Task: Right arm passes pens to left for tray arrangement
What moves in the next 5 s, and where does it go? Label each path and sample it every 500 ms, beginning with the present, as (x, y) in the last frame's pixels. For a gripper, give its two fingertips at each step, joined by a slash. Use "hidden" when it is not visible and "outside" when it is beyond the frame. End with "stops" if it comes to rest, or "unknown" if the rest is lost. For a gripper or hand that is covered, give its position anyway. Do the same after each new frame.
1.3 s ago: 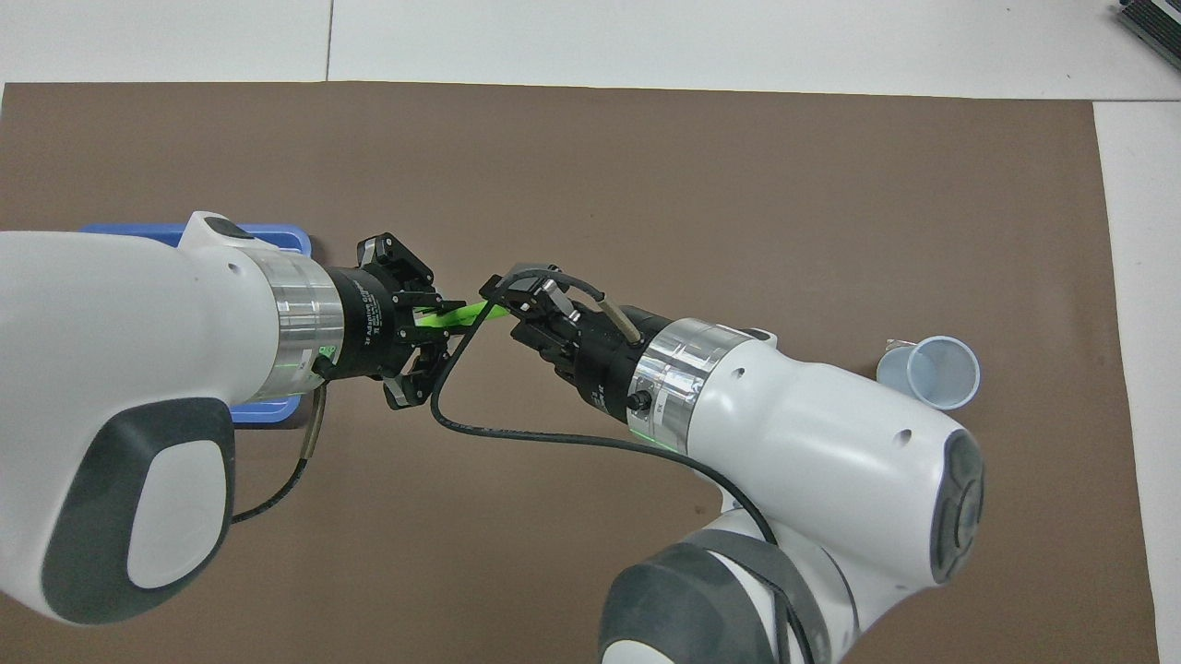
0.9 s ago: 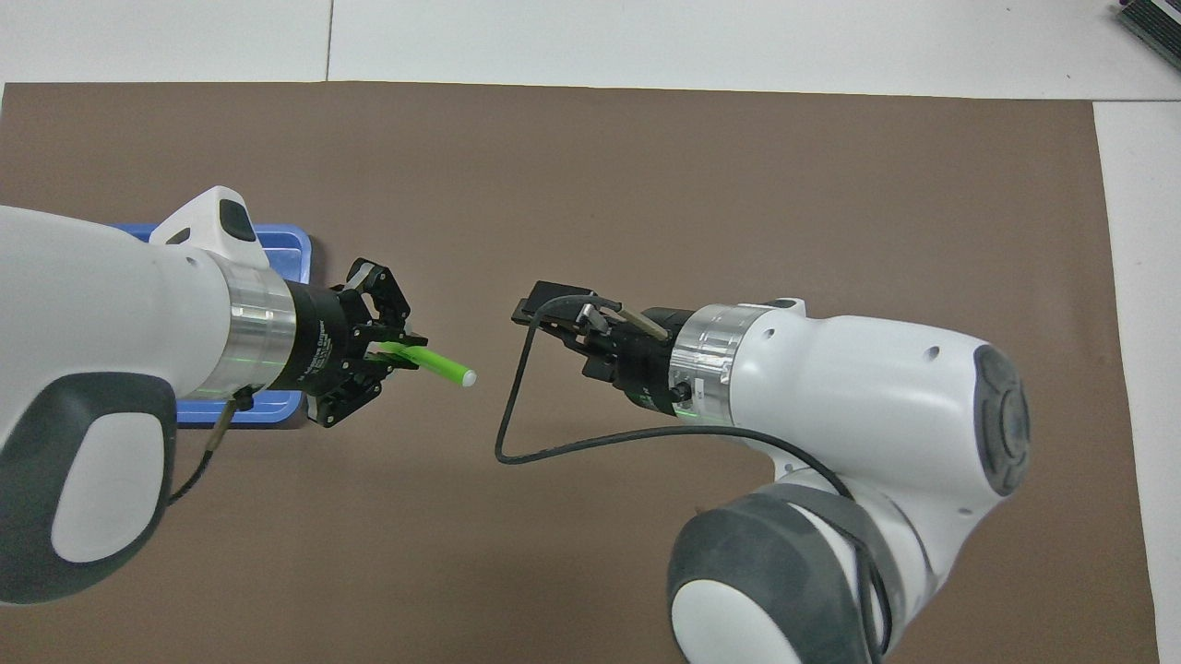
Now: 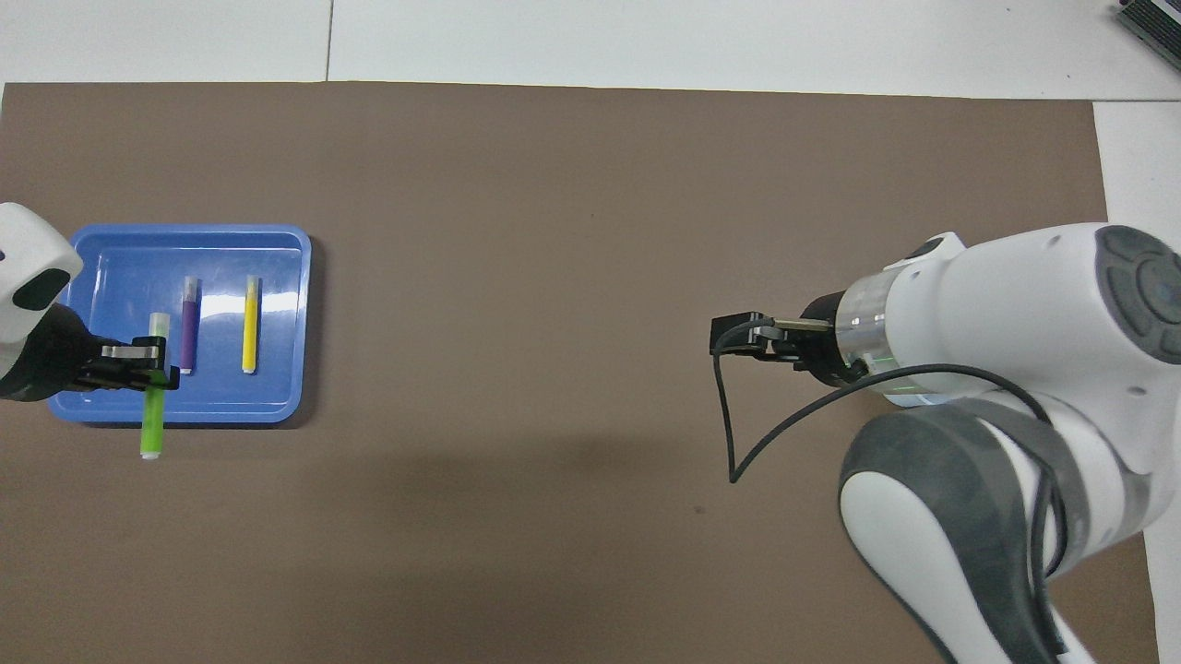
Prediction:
green pen: (155, 386) (95, 389) (85, 379) (107, 360) (133, 344) (131, 338) (116, 338) (98, 338) stops
robot's left gripper: (144, 385)/(127, 386) (88, 388)/(73, 388) (102, 363)/(87, 363) (126, 348)/(113, 348) (147, 336)/(135, 336) (153, 331)/(125, 331) (162, 327)/(97, 326) (137, 308)/(69, 306) (127, 284)/(50, 285) (139, 283)/(47, 289) (118, 320)/(13, 327)
robot's right gripper: (832, 352)/(757, 341) (914, 336)/(835, 345) (943, 310)/(865, 325) (971, 316)/(896, 334) (978, 325)/(903, 342) (983, 322)/(907, 340) (1055, 299)/(968, 318) (1102, 301)/(1015, 312) (1089, 300)/(1002, 313) (1089, 302)/(1001, 314) (1076, 305)/(989, 315)

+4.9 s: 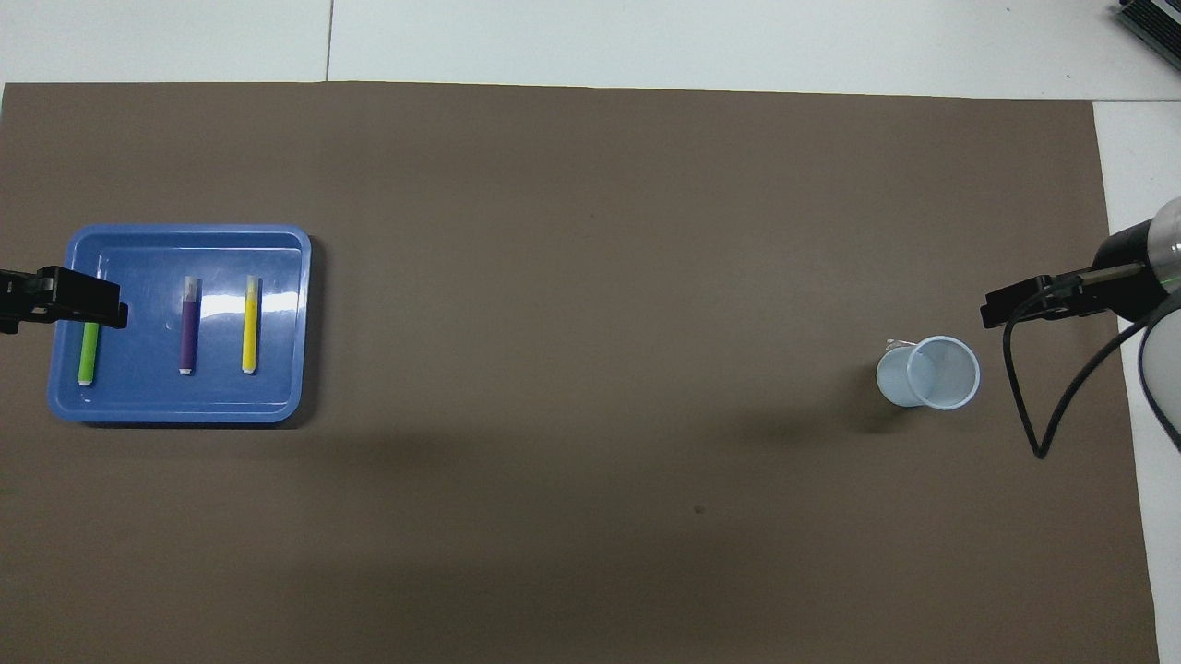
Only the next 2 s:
robot's left gripper: (116, 315)/(12, 320) (137, 322)/(33, 331) (92, 309)/outside (138, 304)/(32, 310) (110, 303)/(3, 313)

